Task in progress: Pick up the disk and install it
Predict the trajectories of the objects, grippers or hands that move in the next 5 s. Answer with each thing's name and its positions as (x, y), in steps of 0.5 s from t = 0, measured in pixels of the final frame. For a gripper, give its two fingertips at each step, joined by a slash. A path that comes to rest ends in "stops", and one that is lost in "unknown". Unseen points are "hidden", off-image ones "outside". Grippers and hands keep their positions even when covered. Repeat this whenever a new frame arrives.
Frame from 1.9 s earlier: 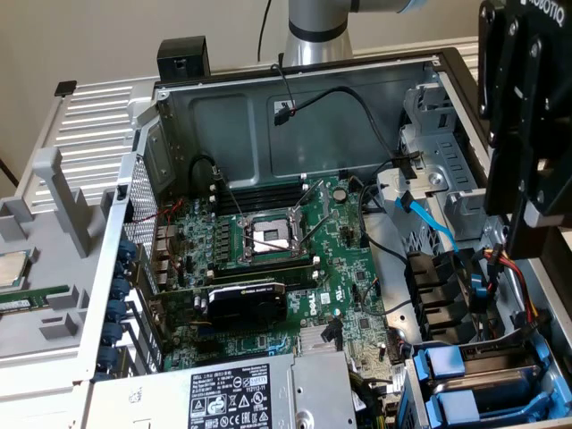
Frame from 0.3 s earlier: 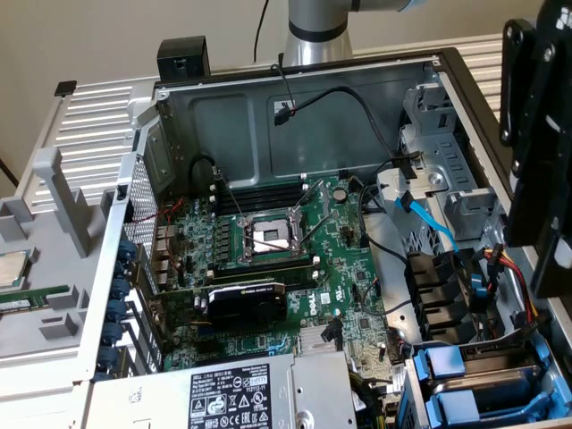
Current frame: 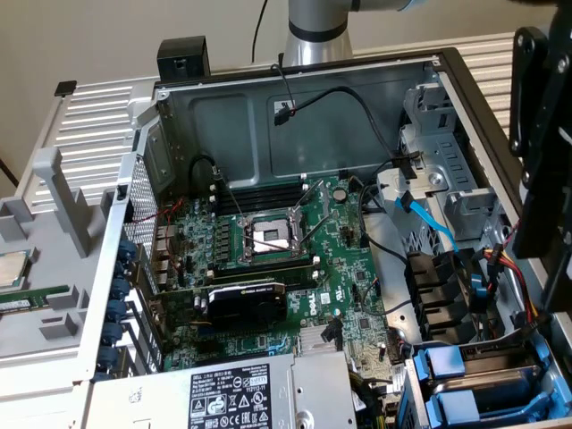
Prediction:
black two-finger gripper: (526, 255)/(556, 307) (533, 258)/(562, 312) (539, 260)/(568, 315) (545, 261)/(570, 317) (542, 257)/(570, 312) (535, 245)/(570, 299) (539, 245)/(570, 301) (539, 250)/(570, 308) (539, 258)/(570, 318) (538, 272)/(570, 332) (537, 280)/(570, 340)

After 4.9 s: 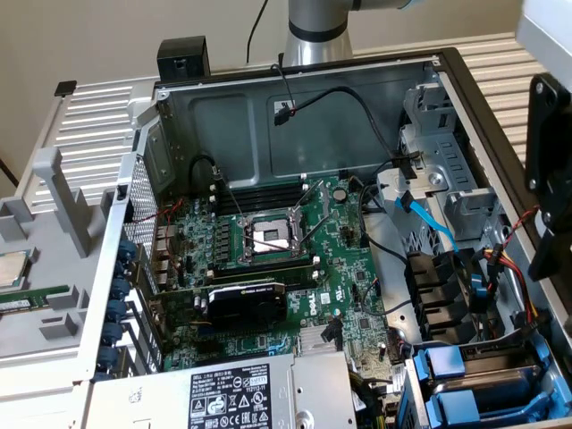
black two-finger gripper: (537, 278)/(570, 338) (536, 288)/(570, 347) (534, 295)/(570, 354) (533, 300)/(570, 359) (529, 304)/(563, 362) (525, 307)/(556, 365) (521, 311)/(549, 367) (517, 315)/(542, 370) (513, 317)/(540, 372) (510, 318)/(538, 372) (507, 318)/(537, 371)

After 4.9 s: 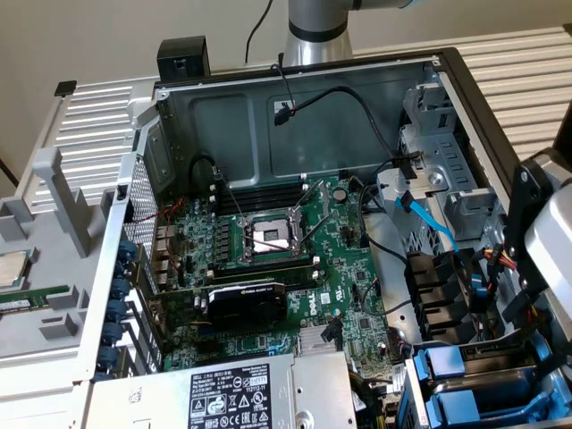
black two-finger gripper: (508, 317)/(537, 371) (504, 319)/(538, 370) (501, 320)/(539, 369) (499, 319)/(540, 368) (496, 319)/(542, 367) (494, 318)/(542, 366) (495, 320)/(542, 368) (496, 321)/(541, 368) (497, 322)/(539, 367) (499, 325)/(537, 364) (500, 327)/(534, 361)

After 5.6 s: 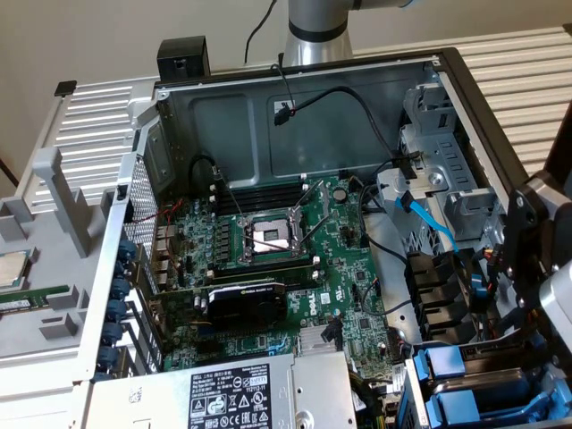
black two-finger gripper: (500, 328)/(529, 357) (500, 328)/(529, 357) (502, 330)/(529, 357) (505, 334)/(529, 357) (508, 338)/(528, 356) (507, 336)/(526, 354) (507, 332)/(524, 350) (508, 328)/(523, 347) (511, 330)/(523, 347) stops

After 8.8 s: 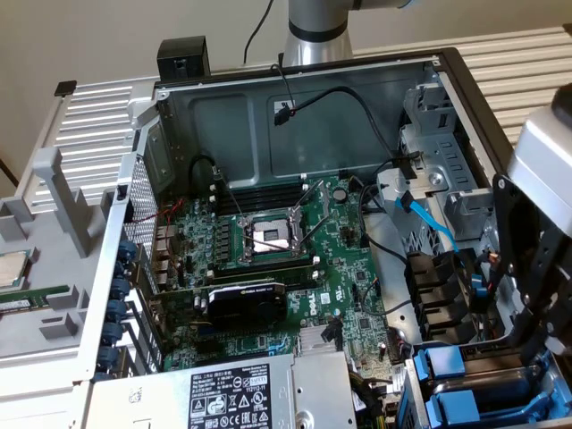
power cable with black connector: (519, 314) (517, 312) (515, 310) (513, 308) (511, 307) (512, 308) (512, 308) (511, 307) (511, 306) stops
black two-finger gripper: (513, 340)/(526, 358) (510, 335)/(524, 353) (507, 329)/(521, 347) (504, 324)/(518, 342) (501, 318)/(516, 336) (503, 321)/(517, 338) (503, 322)/(517, 339) (501, 320)/(515, 338) (500, 319)/(513, 337) (499, 317)/(510, 335) (496, 315)/(507, 334)

